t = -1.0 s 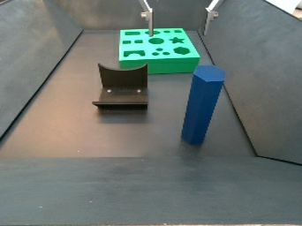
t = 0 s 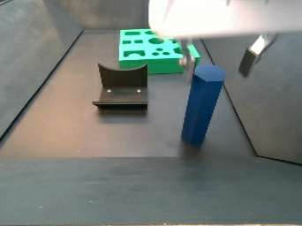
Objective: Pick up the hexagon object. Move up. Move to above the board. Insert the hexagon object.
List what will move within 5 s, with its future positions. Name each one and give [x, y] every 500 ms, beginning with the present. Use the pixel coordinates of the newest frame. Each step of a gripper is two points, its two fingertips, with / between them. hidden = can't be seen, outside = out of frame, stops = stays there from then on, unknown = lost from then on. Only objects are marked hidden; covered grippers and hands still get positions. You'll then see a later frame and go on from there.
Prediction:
blue hexagonal prism: [202, 104] [202, 104] [202, 104] [205, 103] [208, 98] [209, 97] [218, 77] [227, 57] [238, 31] [239, 7] [215, 0]
gripper: [191, 79]/[239, 74] [191, 111]/[230, 98] [190, 114]/[222, 98] [200, 111]/[214, 104] [202, 106]/[217, 100] [204, 106]/[218, 99] [209, 87]/[224, 80] [219, 71]/[236, 62] [232, 42]/[250, 33] [243, 5]/outside outside

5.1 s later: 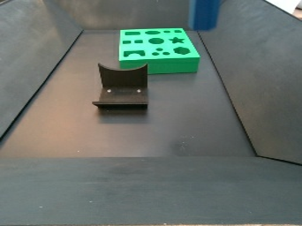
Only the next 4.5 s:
blue hexagonal prism: [209, 0] [194, 0] hidden hidden hidden [176, 0] [178, 4] [181, 13] [186, 21] [191, 27]
gripper: outside outside outside outside outside outside outside [175, 8]/[189, 8] [174, 21]/[188, 22] [182, 24]/[195, 25]

